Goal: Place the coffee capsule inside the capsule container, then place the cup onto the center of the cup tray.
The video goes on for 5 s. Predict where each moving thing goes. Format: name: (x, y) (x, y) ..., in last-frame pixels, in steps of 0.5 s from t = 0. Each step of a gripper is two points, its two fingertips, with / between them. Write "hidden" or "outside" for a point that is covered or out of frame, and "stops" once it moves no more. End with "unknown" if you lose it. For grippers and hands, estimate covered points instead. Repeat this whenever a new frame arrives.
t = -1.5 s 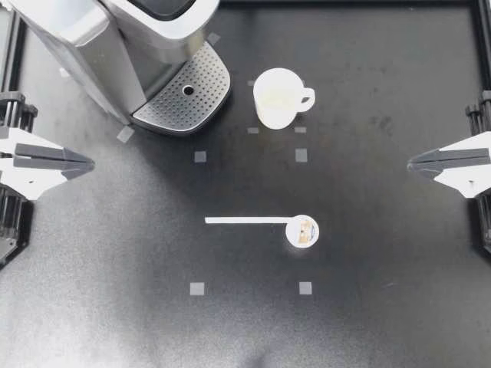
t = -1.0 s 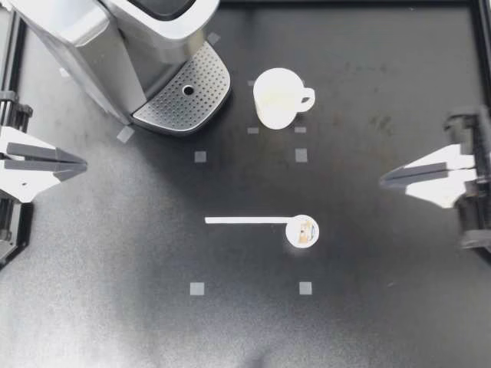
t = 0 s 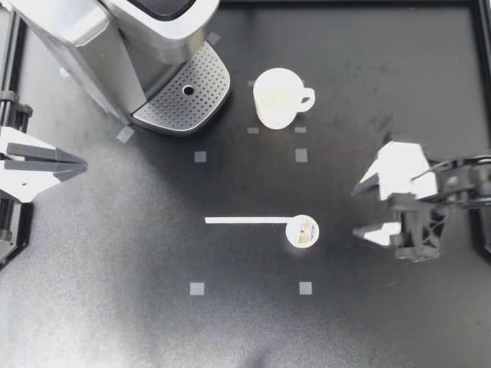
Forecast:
white coffee capsule: (302, 232) (302, 232) (302, 232) (302, 232) (302, 232) (302, 232) (299, 229) (295, 224) stops
robot's left gripper: (82, 165)/(81, 170) (81, 164)/(80, 169) (79, 162)/(79, 167) (78, 160)/(77, 166) (78, 161)/(78, 166) (81, 161)/(81, 167) (143, 147)/(143, 153) (170, 108)/(170, 113) (186, 98)/(186, 102) (195, 80)/(196, 83) (191, 49)/(192, 52)
robot's right gripper: (359, 240)/(357, 187) (340, 250)/(338, 192) (324, 259)/(321, 202) (312, 260)/(309, 203) (304, 261)/(301, 204) (303, 252)/(301, 212) (298, 243)/(297, 208) (301, 238)/(302, 201) stops

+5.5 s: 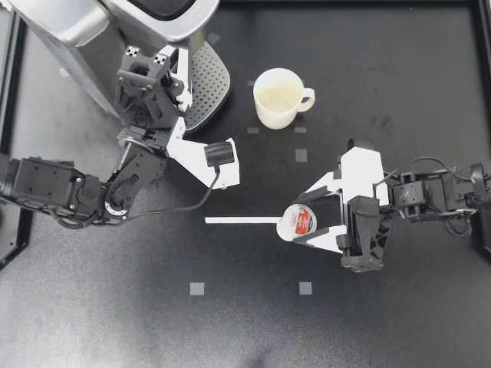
white coffee capsule: (296, 222) (296, 222) (295, 222) (294, 222) (291, 222) (289, 222) (267, 170) (252, 60) (225, 18) (212, 14) (203, 13)
silver coffee machine lid: (163, 13) (158, 10) (151, 5) (149, 5) (146, 4) (134, 2) stops
robot's left gripper: (190, 41)/(190, 44) (182, 28)/(183, 31) outside/(160, 2) outside outside outside outside outside stops
robot's right gripper: (299, 239)/(299, 203) (299, 238)/(299, 203) (299, 239)/(299, 203) (296, 238)/(297, 202) (294, 238)/(294, 201) (292, 237)/(292, 201) (274, 214)/(275, 174) (260, 62)/(274, 20) (226, 31)/outside (212, 23)/outside (203, 25)/outside

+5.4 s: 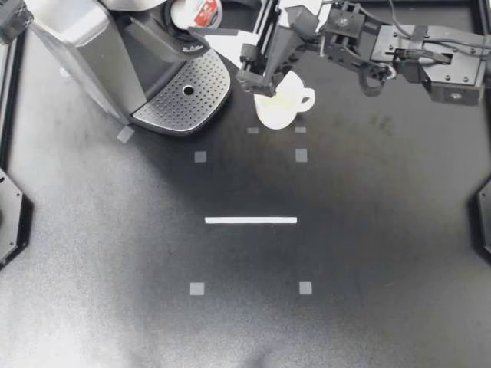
silver coffee machine lid: (134, 2) (134, 2) (134, 2) (135, 3) (142, 4) (149, 5) (155, 6) (161, 11) stops
robot's left gripper: outside outside outside outside outside outside outside (171, 9)/(173, 12) outside outside outside
robot's right gripper: (197, 28)/outside (185, 38)/outside (207, 43)/outside (248, 66)/(263, 16) (273, 61)/(290, 9) (280, 62)/(296, 11) (283, 73)/(298, 20) (287, 78)/(302, 26) (301, 74)/(316, 27) (342, 90)/(345, 46) (332, 85)/(334, 49)

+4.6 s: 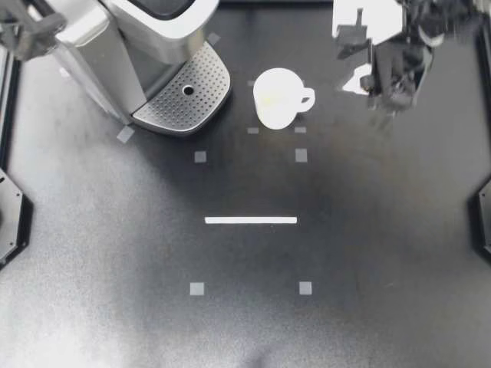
cream cup with handle: (281, 98) (281, 98) (281, 98) (281, 98) (281, 98) (281, 98) (277, 96) (260, 92) (220, 82) (207, 78) (201, 79)
robot's right gripper: (342, 91)/(344, 50) (329, 88)/(331, 53) (318, 102)/(319, 68) (314, 107)/(315, 73) (311, 110)/(313, 77) (308, 111)/(309, 86) (309, 103)/(309, 97) (285, 97)/(285, 91) (247, 83)/(248, 77) (234, 78)/(234, 72) (226, 80)/(227, 74)

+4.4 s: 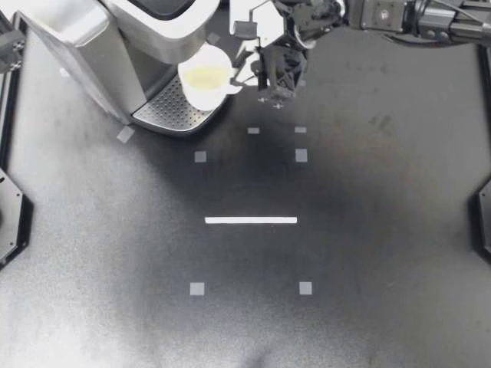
cream cup with handle: (208, 77) (202, 79) (196, 80) (192, 81) stops
robot's right gripper: (235, 79)/(235, 73) (228, 79)/(228, 73) (222, 79)/(222, 74) (220, 89)/(220, 68) (228, 99)/(229, 64) (264, 99)/(269, 63) (283, 105)/(287, 81) stops

